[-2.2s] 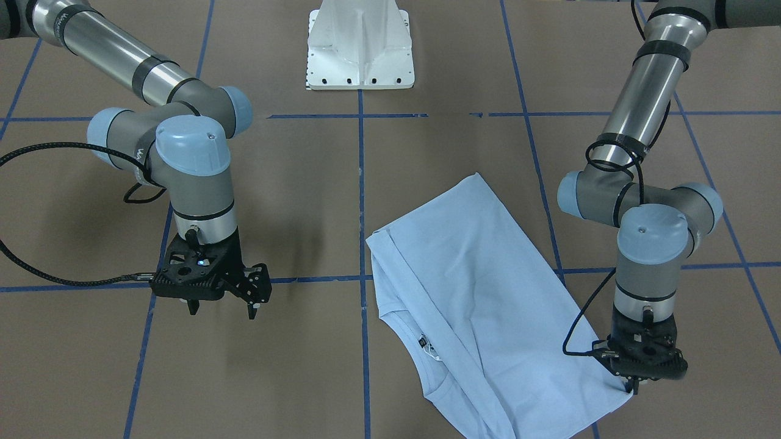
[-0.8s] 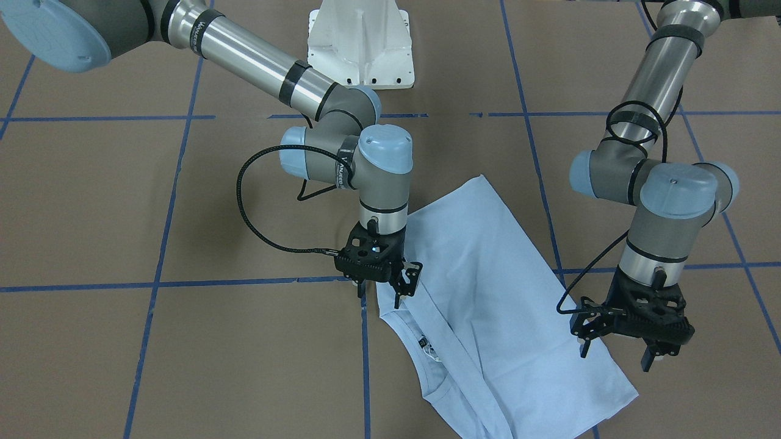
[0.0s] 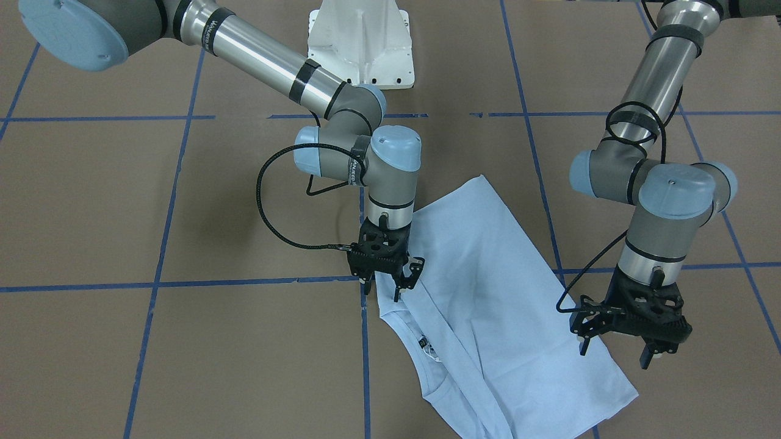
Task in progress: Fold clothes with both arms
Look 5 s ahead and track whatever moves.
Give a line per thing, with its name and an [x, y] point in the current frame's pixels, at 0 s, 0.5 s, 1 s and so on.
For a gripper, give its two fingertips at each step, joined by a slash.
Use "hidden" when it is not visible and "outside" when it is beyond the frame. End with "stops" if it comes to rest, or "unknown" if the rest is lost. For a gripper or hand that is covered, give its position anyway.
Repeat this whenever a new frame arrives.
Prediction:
light blue T-shirt: [492, 317] [494, 318] [473, 305] [423, 271] [366, 229] stops
robot's left gripper: [640, 365]/[584, 352] [641, 363]/[585, 350] [639, 362]/[584, 349] [635, 361]/[580, 348] [628, 359]/[574, 345] stops
robot's right gripper: [396, 300]/[369, 293] [392, 295]/[388, 294] [389, 266]/[388, 265] [330, 180]/[329, 180] [292, 158]/[290, 158] [325, 160]/[293, 161] [333, 146]/[300, 152] [327, 118]/[302, 125] [320, 120]/[299, 125] [315, 123]/[302, 126] [307, 130]/[305, 131]

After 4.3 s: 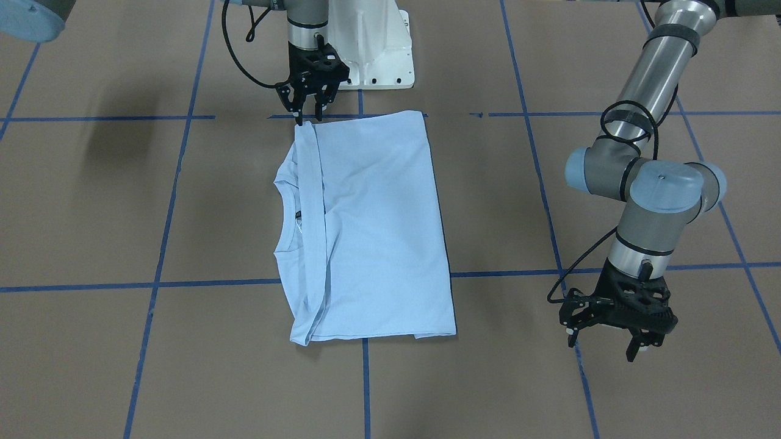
robot's right gripper: [319, 120]/[299, 125] [310, 128]/[305, 129] [301, 133]/[301, 133] [284, 131]/[283, 131] [320, 119]/[292, 124] [321, 120]/[292, 125] [314, 126]/[298, 129] [309, 129]/[301, 130] [300, 136]/[299, 136] [264, 135]/[263, 135] [267, 123]/[264, 122]

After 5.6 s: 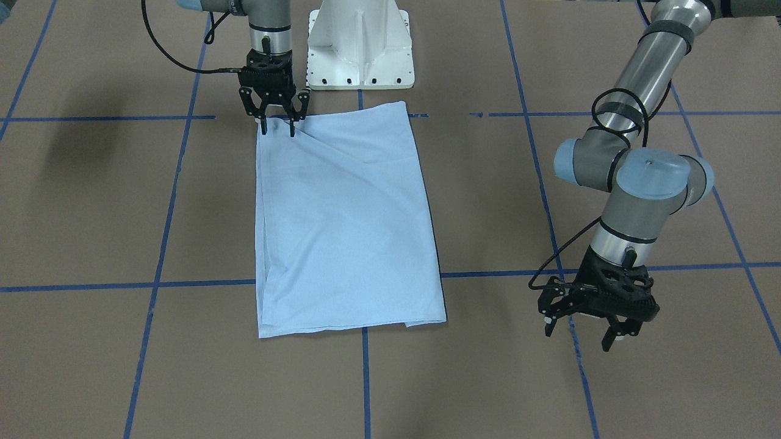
robot's left gripper: [601, 347]/[548, 333] [519, 267]/[474, 255] [445, 156]/[407, 149] [422, 120]/[391, 119] [413, 111]/[390, 111] [413, 111]/[390, 111] [409, 112]/[389, 112] [400, 114]/[394, 114] stops
robot's right gripper: [293, 137]/[267, 136] [312, 142]/[273, 145] [306, 151]/[272, 150] [303, 157]/[269, 155] [303, 158]/[269, 156] [302, 159]/[269, 156] [302, 160]/[269, 157] [302, 161]/[269, 158] [299, 158]/[272, 150] [303, 139]/[280, 128] [308, 127]/[284, 116]

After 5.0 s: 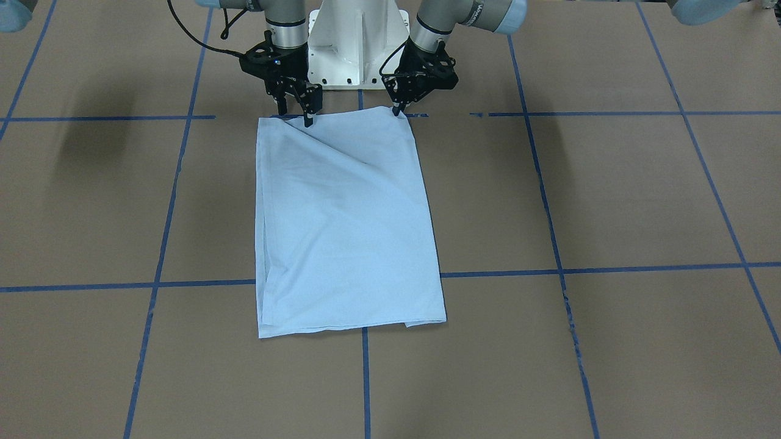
light blue T-shirt: [344, 224] [344, 224] [344, 224] [344, 224] [344, 220] [346, 183] [347, 181] [347, 195] [348, 208] stops
robot's left gripper: [396, 115]/[395, 115] [396, 115]/[395, 115] [396, 115]/[395, 115] [396, 115]/[394, 115] [393, 111]/[392, 111] [392, 68]/[390, 68] [400, 45]/[399, 44] [413, 124]/[412, 124] [419, 206]/[418, 206] [418, 230]/[416, 230] [442, 238]/[414, 236]
robot's right gripper: [308, 127]/[284, 116] [311, 128]/[288, 118] [312, 131]/[294, 123] [306, 130]/[304, 129] [307, 130]/[306, 129] [306, 83]/[304, 82] [306, 62]/[304, 61] [312, 125]/[311, 125] [320, 203]/[318, 202] [317, 238]/[316, 237] [324, 244]/[301, 235]

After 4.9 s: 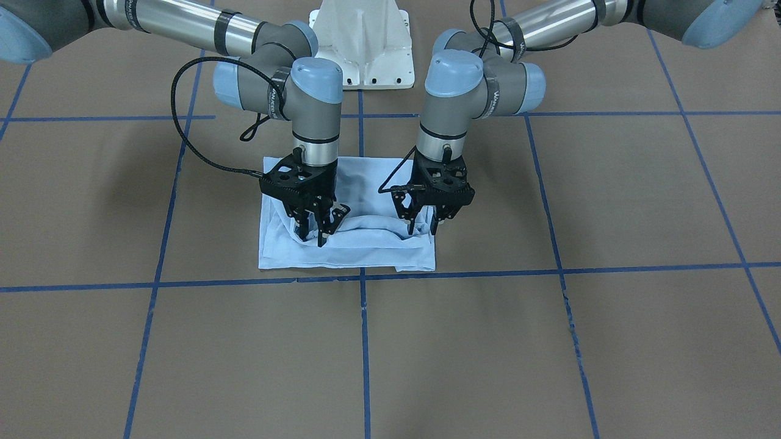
robot's left gripper: [429, 234]/[413, 233] [479, 247]/[432, 239] [487, 248]/[441, 239] stops
robot's right gripper: [320, 244]/[307, 238] [344, 220]/[302, 212] [352, 219]/[310, 215] [305, 272]/[260, 265] [269, 312]/[218, 308] [322, 240]/[274, 237] [327, 217]/[285, 213] [326, 228]/[290, 225] [316, 230]/[295, 229] [273, 247]/[271, 247] [263, 262]/[236, 263]

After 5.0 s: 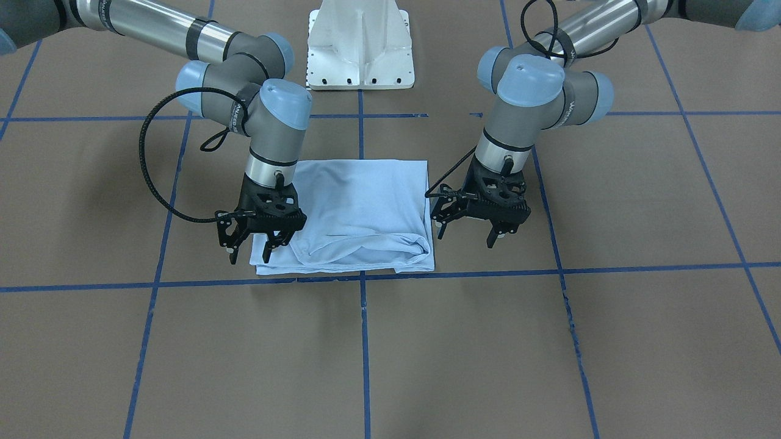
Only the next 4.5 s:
light blue T-shirt: [345, 217] [345, 217] [350, 222] [358, 229] [366, 237] stops
robot's left gripper: [487, 246]/[441, 237] [483, 244]/[438, 235] [437, 217]/[396, 209] [432, 222]/[392, 215] [454, 266]/[411, 264] [517, 318]/[469, 319] [517, 317]/[468, 314] [530, 292]/[481, 286] [615, 245]/[558, 233] outside/[747, 174]
robot's right gripper: [263, 261]/[237, 263] [303, 250]/[255, 256] [290, 255]/[239, 262] [286, 257]/[234, 263] [284, 257]/[233, 263] [283, 257]/[231, 263] [281, 257]/[230, 263] [251, 268]/[197, 274] [100, 283]/[32, 297] outside

